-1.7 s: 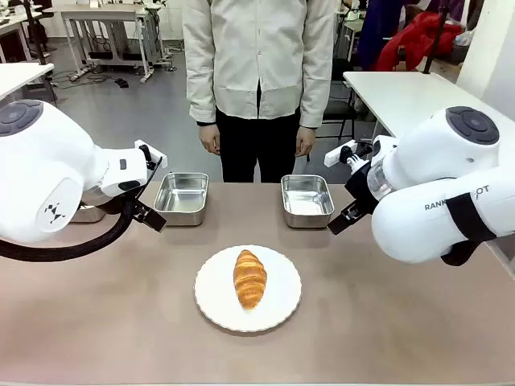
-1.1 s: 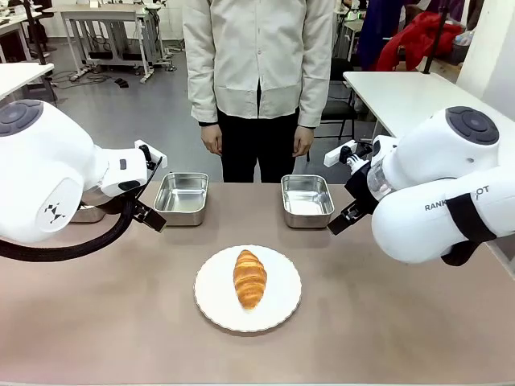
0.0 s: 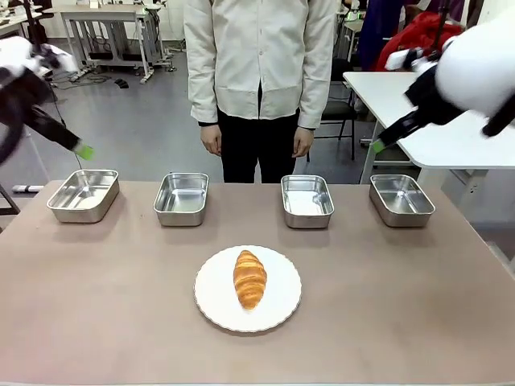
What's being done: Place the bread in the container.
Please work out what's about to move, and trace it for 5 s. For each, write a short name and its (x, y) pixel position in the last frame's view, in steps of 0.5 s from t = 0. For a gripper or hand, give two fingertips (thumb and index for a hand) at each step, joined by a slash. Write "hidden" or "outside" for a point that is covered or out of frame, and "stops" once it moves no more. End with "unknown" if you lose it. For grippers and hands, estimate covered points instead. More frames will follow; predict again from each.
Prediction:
robot's left gripper: (88, 156)/(70, 140) (31, 152)/(33, 133) (35, 146)/(36, 128) outside outside stops
robot's right gripper: (406, 134)/(382, 145) (441, 131)/(432, 143) (440, 130)/(430, 143) (476, 115)/(466, 125) (486, 113)/(476, 122) (484, 110)/(473, 119) stops

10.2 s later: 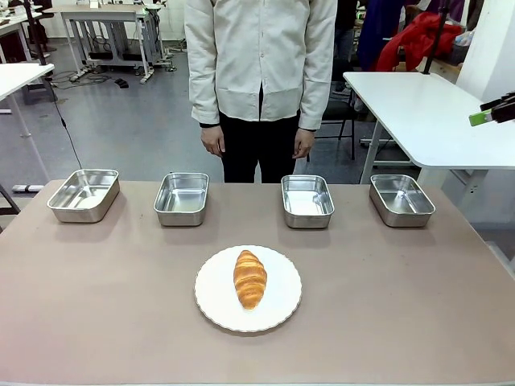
hand on the left: (224, 151)/(222, 157) (223, 152)/(221, 158) (224, 152)/(222, 158) (224, 152)/(222, 157) (225, 151)/(222, 157) (226, 151)/(223, 157) (228, 151)/(226, 156) (229, 149)/(230, 154) (241, 149)/(241, 154) (237, 147)/(237, 152) (223, 149)/(224, 154)
hand on the right: (296, 153)/(293, 158) (296, 154)/(293, 159) (297, 153)/(294, 159) (297, 153)/(294, 158) (297, 152)/(294, 158) (298, 153)/(297, 160) (301, 160)/(308, 170) (302, 163)/(306, 174) (303, 160)/(306, 175) (303, 159)/(306, 175) (299, 160)/(306, 175)
robot's right gripper: (483, 110)/(472, 119) (483, 110)/(472, 119) (483, 110)/(472, 119) (483, 110)/(472, 119) (483, 110)/(472, 119) (483, 110)/(472, 119) (483, 110)/(472, 119) (483, 110)/(472, 119) (483, 110)/(472, 119) (483, 110)/(472, 119) (457, 92)/(443, 101)

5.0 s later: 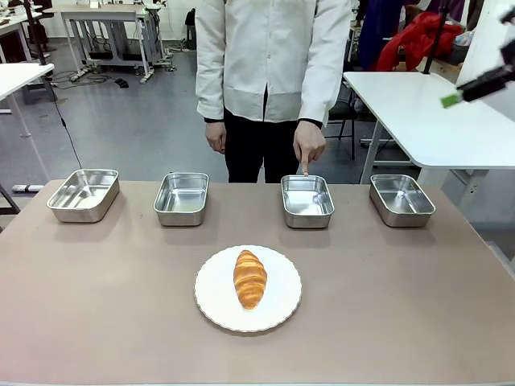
robot's right gripper: (457, 92)/(443, 101) (355, 94)/(330, 102) (300, 144)/(263, 149) (291, 170)/(252, 172) (294, 190)/(255, 192) (270, 233)/(228, 231) (265, 264)/(222, 260) (271, 281)/(229, 277) (274, 286)/(234, 282) (265, 287)/(236, 286) (264, 285)/(241, 285)

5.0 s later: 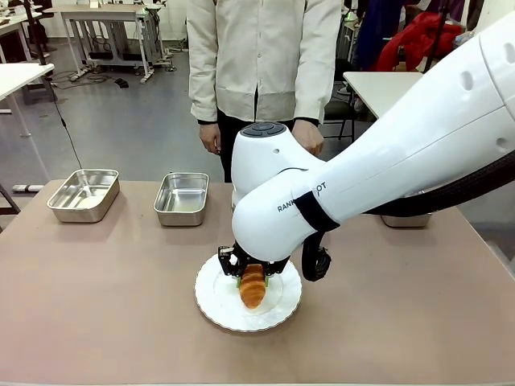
croissant: (253, 279) (256, 270) (277, 231) (299, 196) (301, 198) (303, 200) (308, 202) stops
hand on the right: (298, 160)/(306, 175) (298, 160)/(306, 175) (298, 160)/(306, 175) (298, 160)/(306, 175) (297, 160)/(306, 175) (297, 160)/(306, 175) (297, 160)/(306, 175) (297, 160)/(306, 175) (295, 157)/(303, 170) (297, 154)/(299, 161) (298, 150)/(297, 157)
robot's right gripper: (264, 285)/(241, 285) (264, 285)/(241, 285) (285, 237)/(261, 237) (315, 194)/(293, 193) (317, 194)/(297, 193) (320, 189)/(295, 188) (326, 181)/(293, 179) (326, 181)/(293, 179) (326, 181)/(293, 179) (336, 159)/(299, 159) (349, 186)/(307, 188)

